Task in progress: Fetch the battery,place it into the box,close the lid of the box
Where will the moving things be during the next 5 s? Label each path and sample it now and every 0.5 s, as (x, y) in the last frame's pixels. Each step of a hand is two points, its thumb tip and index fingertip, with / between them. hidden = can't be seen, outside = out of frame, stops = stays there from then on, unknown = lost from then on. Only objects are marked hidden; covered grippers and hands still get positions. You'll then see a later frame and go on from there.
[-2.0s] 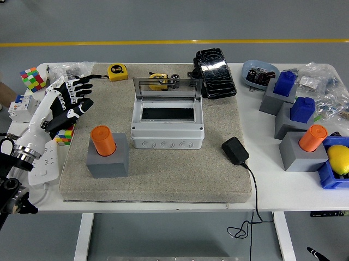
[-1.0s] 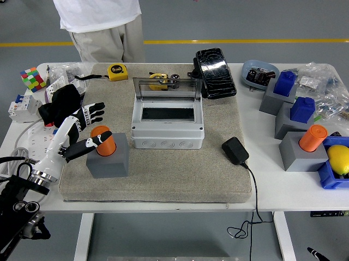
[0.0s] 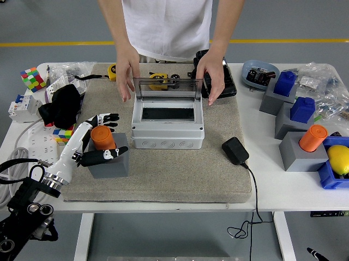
orange cylindrical battery: (104, 141) (102, 145) (103, 144) (101, 144) (101, 145) (102, 146) (102, 146) (103, 146) (104, 146) (105, 142) (115, 119)
left robot hand: (128, 148)/(118, 115) (127, 149)/(119, 122) (128, 145)/(119, 124) (127, 143)/(117, 129) (128, 143)/(118, 129) (128, 142)/(120, 125) (130, 143)/(122, 125) (132, 146)/(123, 126) (133, 145)/(121, 135) (135, 142)/(120, 136) (146, 125)/(131, 116)
human hand on the left: (137, 85)/(130, 98) (147, 87)/(135, 106) stops
human hand on the right: (198, 89)/(210, 104) (194, 90)/(203, 111) stops

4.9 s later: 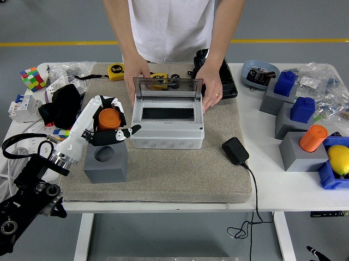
orange cylindrical battery: (109, 122) (137, 105) (158, 109) (161, 105) (162, 102) (163, 101) (164, 104) (162, 113) (162, 117) stops
left robot hand: (141, 127)/(124, 120) (168, 119)/(156, 103) (184, 125)/(176, 109) (182, 119)/(177, 105) (181, 116)/(177, 103) (182, 115)/(180, 103) (185, 114)/(186, 100) (184, 118)/(189, 95) (191, 113)/(196, 85) (195, 103)/(196, 69) (199, 90)/(189, 50)

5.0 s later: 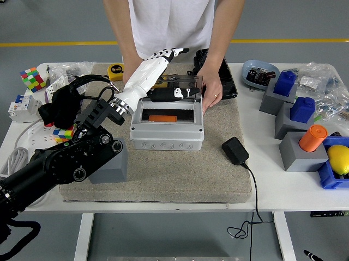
transparent box lid: (168, 88) (168, 88) (167, 92) (166, 99) (167, 107) (167, 110) stops
left robot hand: (199, 90)/(189, 50) (194, 97)/(182, 70) (187, 104)/(178, 77) (177, 115)/(168, 89) (164, 111)/(155, 87) (138, 95)/(132, 75) (119, 85)/(110, 67) (115, 87)/(103, 68) (113, 87)/(101, 68) (108, 98)/(96, 80) (98, 116)/(87, 100)
right robot hand: (308, 260)/(304, 251) (309, 260)/(305, 252) (310, 260)/(306, 251) (310, 260)/(306, 250) (310, 260)/(306, 249) (310, 260)/(307, 248) (311, 260)/(307, 248) (311, 260)/(308, 246) (313, 260)/(309, 242) (311, 260)/(306, 248) outside
human hand on the left: (147, 88)/(135, 107) (147, 88)/(135, 107) (147, 88)/(135, 107) (143, 84)/(130, 103) (121, 66)/(110, 86) outside outside outside outside outside outside
human hand on the right: (197, 91)/(203, 113) (197, 91)/(203, 113) (197, 92)/(203, 113) (198, 93)/(203, 111) (198, 90)/(209, 103) (114, 47)/(120, 57) outside outside outside outside outside

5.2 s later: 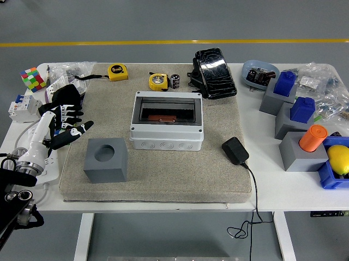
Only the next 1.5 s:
left robot hand: (93, 123)/(82, 108) (93, 130)/(82, 116) (97, 128)/(86, 114) (103, 120)/(93, 105)

